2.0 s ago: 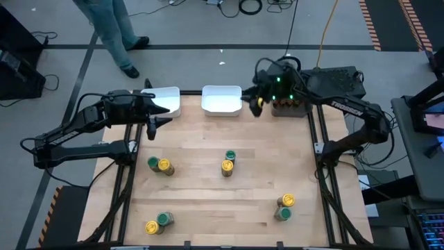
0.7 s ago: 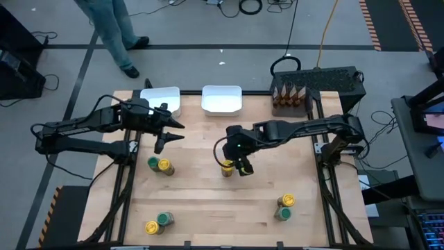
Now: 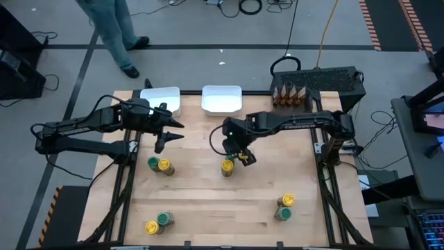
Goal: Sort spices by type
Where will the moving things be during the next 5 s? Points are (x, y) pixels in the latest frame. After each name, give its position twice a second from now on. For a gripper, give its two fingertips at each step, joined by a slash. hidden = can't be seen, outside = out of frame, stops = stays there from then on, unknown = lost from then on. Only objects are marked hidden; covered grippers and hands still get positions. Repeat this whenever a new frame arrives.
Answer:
green-lidded spice jar: (230, 158) (230, 158) (230, 158) (230, 158) (219, 140) (223, 94) (230, 95) (234, 95) stops
robot's right gripper: (233, 157)/(228, 146) (233, 160)/(227, 149) (233, 161)/(227, 150) (232, 159)/(228, 152) (223, 140)/(220, 131) (226, 95)/(227, 87) (229, 93)/(233, 88) (232, 91)/(237, 86) stops

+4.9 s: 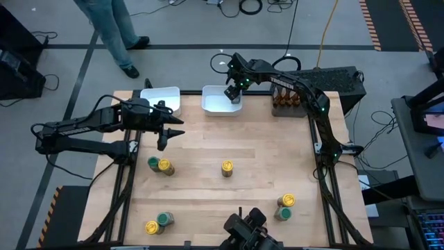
robot's left gripper: (184, 123)/(185, 132) (184, 123)/(185, 132) (184, 123)/(185, 133) (185, 127)/(184, 137) (185, 131)/(183, 140) (188, 129)/(186, 139) (194, 134)/(192, 143) stops
robot's right gripper: (231, 92)/(238, 86) (229, 85)/(236, 78) (227, 101)/(232, 91) (233, 150)/(235, 138) (247, 207)/(254, 196) (269, 232)/(282, 226) (284, 219)/(298, 217) (281, 214)/(294, 212) stops

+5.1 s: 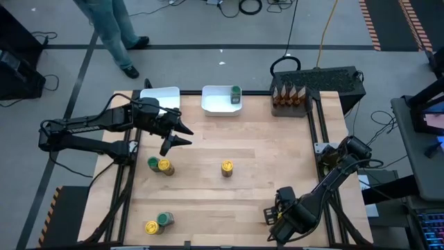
green-lidded spice jar: hidden hidden hidden hidden hidden (230, 167) (228, 103) (226, 86) (222, 89) (220, 93) (222, 94)
robot's left gripper: (194, 134)/(192, 143) (193, 135)/(191, 144) (193, 135)/(191, 144) (193, 135)/(191, 144) (193, 134)/(191, 143) (191, 130)/(188, 139) (185, 113)/(186, 122) (183, 99)/(185, 107) stops
robot's right gripper: (279, 213)/(291, 210) (278, 215)/(290, 213) (278, 216)/(289, 214) (279, 218)/(288, 215) (261, 206)/(269, 204) (237, 165)/(244, 162) (235, 105)/(240, 99) (232, 87)/(236, 82) (221, 86)/(225, 81) (221, 92)/(226, 87) (223, 93)/(228, 88)

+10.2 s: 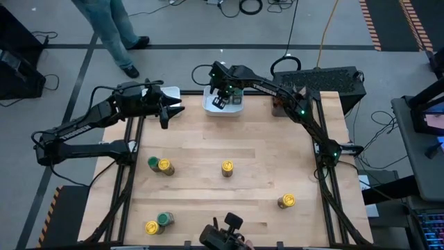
robot's left gripper: (182, 101)/(185, 108) (182, 101)/(185, 108) (182, 101)/(185, 108) (181, 107)/(183, 114) (174, 133)/(175, 141) (155, 154)/(155, 163) (156, 154)/(156, 164) (157, 155)/(156, 167) (151, 154)/(151, 169) (152, 155)/(153, 170) (155, 158)/(155, 171)
robot's right gripper: (221, 95)/(221, 95) (225, 96)/(225, 96) (225, 97)/(225, 97) (221, 96)/(221, 96) (209, 121)/(209, 121) (206, 157)/(206, 157) (221, 163)/(221, 163) (230, 158)/(230, 158) (229, 151)/(229, 151) (228, 143)/(228, 143) (228, 143)/(228, 143)

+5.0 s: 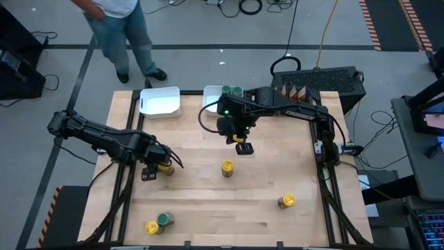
green-lidded spice jar: (155, 164) (155, 164) (168, 145) (182, 127) (195, 108) (210, 90) (213, 92) (217, 94) (214, 96) stops
robot's left gripper: (155, 158)/(155, 171) (154, 159)/(154, 169) (150, 152)/(150, 162) (158, 128)/(159, 138) (189, 102)/(190, 112) (206, 83)/(207, 92) (209, 86)/(211, 94) stops
robot's right gripper: (228, 143)/(228, 143) (228, 140)/(228, 140) (230, 138)/(230, 138) (234, 124)/(234, 124) (244, 112)/(244, 112) (260, 116)/(260, 116) stops

